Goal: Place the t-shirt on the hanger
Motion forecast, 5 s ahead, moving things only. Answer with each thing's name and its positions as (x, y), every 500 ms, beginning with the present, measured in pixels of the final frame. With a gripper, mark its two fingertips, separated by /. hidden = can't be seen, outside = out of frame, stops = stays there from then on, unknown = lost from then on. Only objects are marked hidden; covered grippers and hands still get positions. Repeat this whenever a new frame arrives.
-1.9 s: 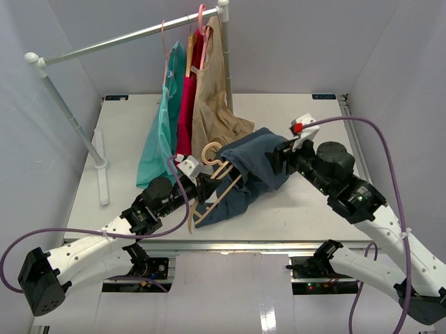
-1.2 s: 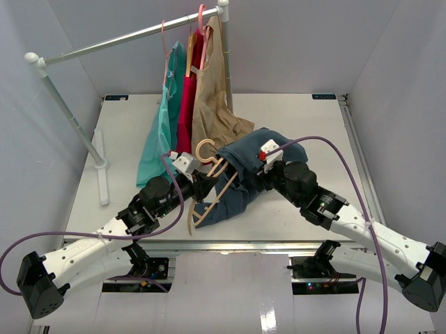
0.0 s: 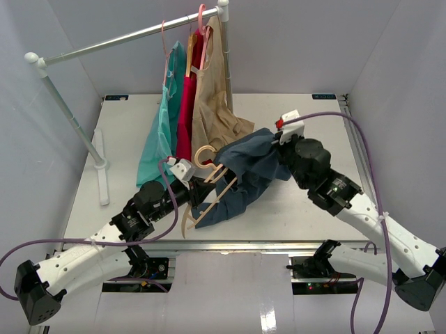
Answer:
dark blue t-shirt: (243, 176) (247, 174) (250, 177) (252, 178) (252, 178) (253, 179) (255, 182) (258, 186) (259, 188) (258, 192) (256, 193)
beige plastic hanger: (211, 186) (215, 191) (216, 193) (216, 196) (217, 199) (221, 200) (227, 198) (225, 202) (236, 178) (244, 162) (244, 157)
robot's left gripper: (214, 182)/(216, 184) (217, 189)/(218, 191) (218, 192)/(219, 194) (215, 196)/(216, 197) (215, 201)/(216, 203) (222, 201)/(223, 203) (225, 198)/(226, 200) (222, 201)/(223, 203) (195, 160)/(207, 172) (211, 176)/(220, 184) (226, 181)/(234, 188)
robot's right gripper: (279, 137)/(279, 137) (274, 129)/(277, 126) (250, 159)/(262, 138) (251, 177)/(254, 158) (247, 177)/(248, 169) (245, 185)/(245, 178) (233, 198)/(233, 185) (231, 199)/(230, 196) (239, 178)/(241, 175) (250, 164)/(252, 161) (250, 169)/(252, 166)

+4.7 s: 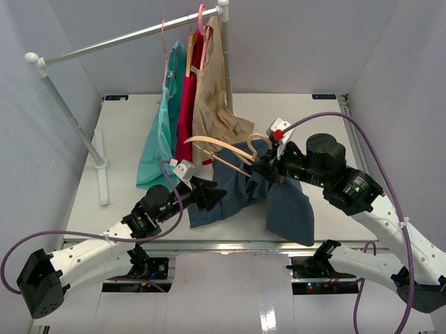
dark blue t-shirt: (258, 193) (255, 193) (252, 193) (253, 193) (255, 192) (259, 190) (259, 189) (260, 191) (261, 193) (272, 203) (279, 208)
beige plastic hanger: (245, 159) (244, 156) (244, 155) (248, 155) (254, 158) (265, 169) (268, 174) (276, 177) (284, 181) (295, 187) (297, 181)
robot's left gripper: (218, 183)/(227, 191) (229, 180)/(236, 187) (236, 177)/(244, 184) (240, 176)/(243, 177) (230, 171)/(230, 171) (214, 148)/(214, 148) (208, 148)/(208, 148) (207, 147)/(207, 147) (207, 146)/(207, 146) (184, 126)/(184, 126) (179, 134)/(179, 134)
robot's right gripper: (251, 166)/(253, 163) (249, 168)/(252, 165) (248, 162)/(251, 159) (251, 163)/(253, 160) (259, 163)/(262, 160) (273, 175)/(276, 171) (277, 180)/(279, 177) (285, 182)/(287, 178) (295, 188)/(298, 184) (305, 200)/(308, 196) (306, 196)/(309, 192)

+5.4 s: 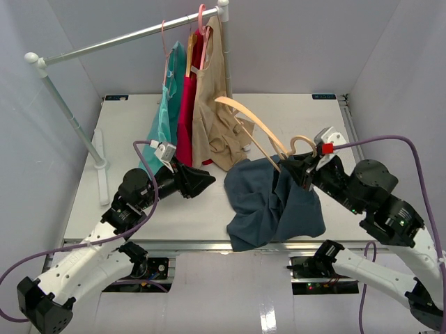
dark blue t-shirt: (272, 203) (265, 196) (264, 196) (264, 196) (263, 191) (261, 186) (261, 191) (257, 189) (252, 190) (252, 193) (257, 197)
beige plastic hanger: (276, 151) (260, 138) (262, 136) (262, 136) (268, 144) (275, 159) (273, 175) (266, 173) (248, 172) (246, 171) (256, 180)
robot's left gripper: (210, 173)/(215, 178) (230, 172)/(235, 176) (246, 178)/(254, 182) (249, 173)/(258, 176) (242, 169)/(242, 169) (202, 123)/(202, 123) (202, 127)/(202, 127) (195, 125)/(195, 125) (210, 138)/(210, 138) (227, 152)/(233, 158) (199, 142)/(211, 160)
robot's right gripper: (282, 159)/(285, 156) (261, 147)/(265, 144) (262, 145)/(266, 143) (262, 146)/(265, 144) (270, 151)/(273, 148) (285, 175)/(288, 171) (284, 185)/(287, 181) (277, 181)/(279, 177) (255, 180)/(257, 177) (255, 177)/(257, 174) (264, 187)/(266, 183)

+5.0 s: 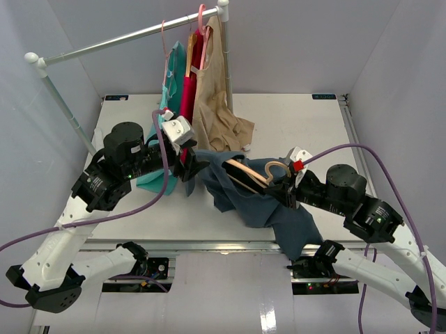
dark blue t-shirt: (258, 197) (259, 201) (258, 201) (259, 202) (255, 205) (254, 206) (250, 204) (243, 201) (240, 200) (244, 201) (244, 200)
beige plastic hanger: (257, 181) (254, 187) (254, 191) (255, 189) (245, 189) (244, 190) (243, 184) (239, 178) (236, 179) (239, 182) (243, 179)
robot's left gripper: (198, 143)/(210, 161) (201, 158)/(206, 176) (201, 159)/(205, 179) (209, 179)/(210, 186) (219, 184)/(219, 191) (227, 190)/(227, 193) (227, 182)/(227, 185) (214, 177)/(214, 180) (212, 180)/(213, 182) (214, 185)/(214, 188) (216, 182)/(216, 185)
robot's right gripper: (264, 188)/(266, 185) (261, 195)/(263, 192) (259, 200)/(261, 196) (258, 197)/(260, 193) (247, 193)/(248, 189) (247, 192)/(248, 188) (254, 186)/(261, 175) (265, 179)/(277, 167) (240, 170)/(253, 143) (213, 160)/(220, 136) (219, 165)/(219, 164)

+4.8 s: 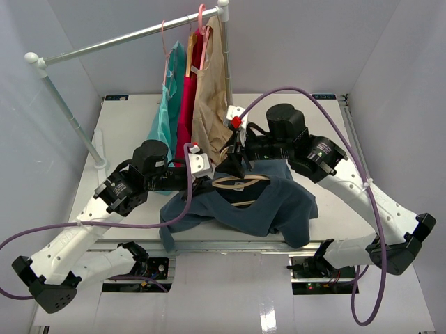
dark blue t-shirt: (244, 202) (245, 199) (276, 179) (278, 190) (269, 199) (264, 201) (262, 204) (261, 205) (244, 198) (227, 191) (191, 170)
beige plastic hanger: (239, 183) (247, 175) (274, 155) (273, 168) (269, 185) (263, 190) (257, 190) (256, 189) (238, 180) (221, 171) (154, 144)
robot's left gripper: (214, 185)/(215, 188) (215, 167)/(219, 179) (185, 139)/(198, 152) (195, 149)/(207, 165) (218, 150)/(223, 173) (229, 174)/(228, 196) (230, 178)/(229, 199) (232, 192)/(232, 195) (228, 195)/(228, 199) (199, 188)/(201, 192) (146, 155)/(149, 158)
robot's right gripper: (215, 168)/(219, 152) (225, 161)/(226, 160) (265, 134)/(266, 132) (258, 146)/(258, 145) (255, 173)/(255, 172) (247, 181)/(247, 180) (243, 179)/(243, 178) (240, 178)/(240, 177) (241, 179)/(244, 166) (283, 163)/(304, 140) (285, 155)/(309, 136)

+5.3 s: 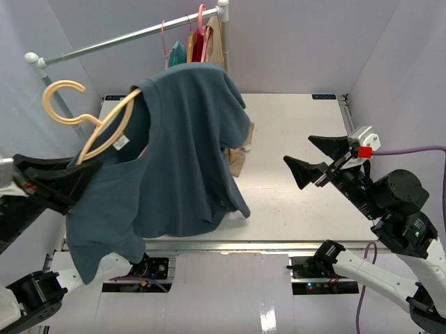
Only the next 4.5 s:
dark blue t-shirt: (162, 163) (72, 159) (95, 169) (139, 173) (143, 159) (141, 145) (141, 135) (141, 129) (133, 127) (131, 122)
beige plastic hanger: (106, 131) (7, 125) (62, 124) (146, 114) (139, 101) (127, 90) (125, 80) (127, 72) (108, 73) (111, 73)
robot's left gripper: (98, 154)/(101, 157) (14, 160)/(18, 160) (68, 147)/(73, 147) (144, 135)/(149, 136) (133, 119)/(137, 119) (113, 102)/(118, 102) (121, 96)/(126, 95) (122, 87)/(127, 87) (102, 84)/(107, 84) (107, 89)/(111, 89)
robot's right gripper: (284, 155)/(308, 136) (285, 153)/(310, 135) (284, 155)/(308, 136) (290, 164)/(313, 143) (288, 167)/(311, 146) (282, 184)/(302, 165) (275, 216)/(286, 195) (270, 223)/(278, 203) stops

